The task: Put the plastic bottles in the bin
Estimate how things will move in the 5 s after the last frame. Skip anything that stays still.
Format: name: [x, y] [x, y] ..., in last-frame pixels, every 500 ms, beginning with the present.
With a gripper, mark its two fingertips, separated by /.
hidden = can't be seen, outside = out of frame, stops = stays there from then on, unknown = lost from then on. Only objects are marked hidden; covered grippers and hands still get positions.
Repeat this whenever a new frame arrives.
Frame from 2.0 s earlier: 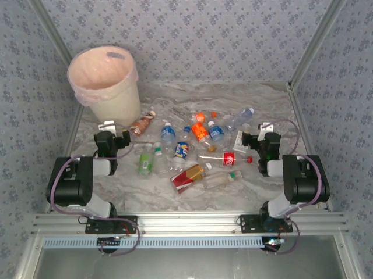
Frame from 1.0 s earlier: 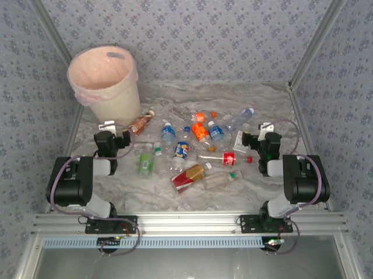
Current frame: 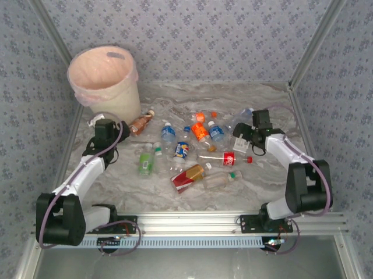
clear bottle with white label: [242, 141] [241, 141] hidden [229, 113] [195, 117] [189, 116] [182, 109] [153, 84] [109, 64] [110, 67] hidden
robot's left gripper: [104, 136]/[121, 126] [111, 141]/[127, 129] [113, 139]/[128, 128] [134, 122]/[148, 112] [172, 111]/[185, 109] [179, 110]/[190, 109] [182, 105]/[189, 105] [136, 68]/[145, 65] [86, 50]/[97, 44] [100, 71]/[107, 63] [107, 76]/[114, 65]
robot's right gripper: [238, 132]/[256, 140] [233, 139]/[252, 146] [236, 146]/[252, 151] [224, 123]/[241, 122] [192, 129]/[206, 123] [183, 128]/[196, 120] [181, 128]/[195, 118] [192, 123]/[208, 110] [197, 120]/[216, 110] [200, 119]/[219, 110] [204, 121]/[223, 114]

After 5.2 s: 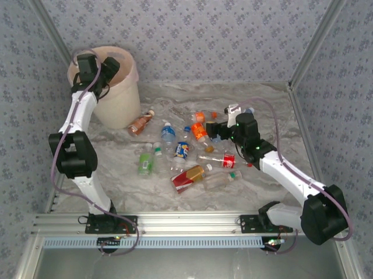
clear bottle with green neck band: [221, 180] [221, 180] [221, 180] [221, 180] [222, 180] [219, 169] [213, 151] [208, 132] [203, 125] [199, 119] [194, 112]
robot's left gripper: [106, 76]/[115, 64] [105, 71]/[116, 57] [110, 66]/[125, 56] [152, 93]/[167, 90] [154, 105]/[169, 102] [156, 106]/[171, 103] [164, 107]/[178, 108] [192, 121]/[201, 131] [197, 124]/[204, 130] [197, 123]/[202, 128] [193, 119]/[199, 123]
robot's right gripper: [209, 123]/[229, 118] [236, 136]/[255, 146] [235, 159]/[250, 175] [229, 167]/[238, 183] [229, 171]/[234, 182] [231, 165]/[235, 172] [218, 132]/[224, 137] [215, 111]/[220, 114] [203, 102]/[207, 104] [200, 102]/[208, 105] [208, 103]/[222, 103]

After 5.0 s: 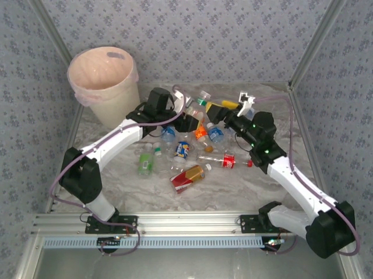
clear bottle with green neck band: [194, 112] [180, 96] [153, 56] [112, 42] hidden hidden hidden hidden hidden hidden hidden
robot's left gripper: [193, 119]/[199, 123] [177, 103]/[186, 106] [147, 61]/[160, 62] [107, 51]/[120, 50] [93, 72]/[105, 71] [86, 81]/[98, 79] [81, 80]/[99, 77] [99, 72]/[121, 67] [138, 86]/[159, 86] [134, 143]/[153, 142] [137, 161]/[153, 160]
robot's right gripper: [209, 103]/[222, 103] [215, 107]/[231, 107] [215, 109]/[231, 110] [216, 109]/[232, 111] [218, 111]/[235, 113] [219, 111]/[236, 114] [219, 112]/[237, 116] [220, 113]/[238, 117] [221, 118]/[238, 123] [223, 122]/[240, 126] [222, 122]/[240, 128]

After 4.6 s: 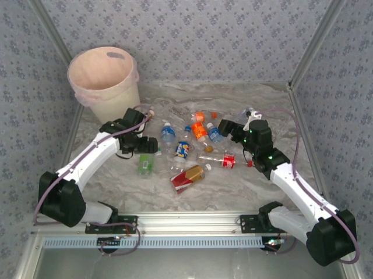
bottle with lime green label: [146, 162] [146, 162] [145, 162] [143, 161] [142, 153] [148, 128] [154, 93] [135, 67] [101, 53] [100, 66] [101, 71]
robot's left gripper: [135, 149]/[153, 148] [138, 163]/[152, 161] [140, 164]/[154, 163] [140, 164]/[150, 163] [138, 156]/[148, 154] [147, 131]/[156, 129] [156, 91]/[164, 90] [137, 66]/[147, 65] [96, 51]/[107, 48] [99, 68]/[109, 65] [100, 75]/[112, 69]
robot's right gripper: [223, 122]/[240, 127] [222, 122]/[240, 128] [222, 122]/[240, 128] [222, 123]/[240, 128] [211, 126]/[230, 124] [197, 126]/[215, 119] [199, 124]/[217, 117] [201, 122]/[221, 116] [204, 121]/[224, 115] [205, 122]/[225, 118] [206, 124]/[227, 120]

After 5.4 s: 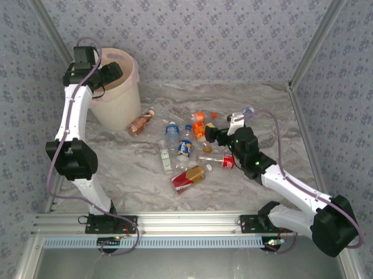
pale blue clear bottle: [239, 120] [239, 120] [239, 120] [239, 120] [238, 119] [239, 123] [236, 123] [228, 119] [212, 113] [204, 111] [201, 109]
robot's left gripper: [103, 80]/[118, 72] [115, 74]/[134, 67] [126, 74]/[143, 70] [154, 85]/[171, 86] [158, 90]/[174, 91] [160, 99]/[176, 98] [163, 102]/[178, 101] [181, 111]/[193, 111] [198, 122]/[209, 125] [203, 123]/[211, 127] [204, 123]/[210, 125]
robot's right gripper: [209, 124]/[229, 122] [229, 130]/[250, 136] [244, 133]/[261, 145] [238, 119]/[254, 131] [239, 107]/[252, 117] [240, 111]/[249, 118] [245, 108]/[253, 114] [223, 108]/[230, 112] [210, 102]/[216, 106] [203, 99]/[208, 103] [201, 99]/[210, 104]

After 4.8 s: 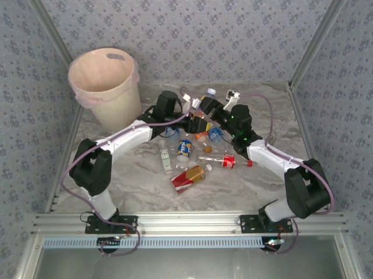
pale blue clear bottle: [202, 109] [199, 108] [190, 102] [170, 81] [132, 58] [116, 54] [118, 65] [119, 71] hidden hidden hidden
robot's left gripper: [205, 124]/[210, 126] [202, 121]/[207, 123] [192, 114]/[198, 116] [170, 96]/[179, 98] [133, 64]/[145, 65] [98, 64]/[110, 65] [104, 76]/[115, 78] [112, 75]/[126, 75] [111, 73]/[129, 72] [126, 70]/[147, 73] [146, 95]/[168, 101]
robot's right gripper: [201, 98]/[208, 103] [201, 103]/[215, 106] [205, 106]/[219, 105] [214, 108]/[230, 110] [217, 105]/[233, 109] [218, 105]/[234, 108] [219, 106]/[235, 110] [219, 106]/[235, 111] [221, 107]/[237, 112] [223, 107]/[238, 112] [223, 109]/[239, 115]

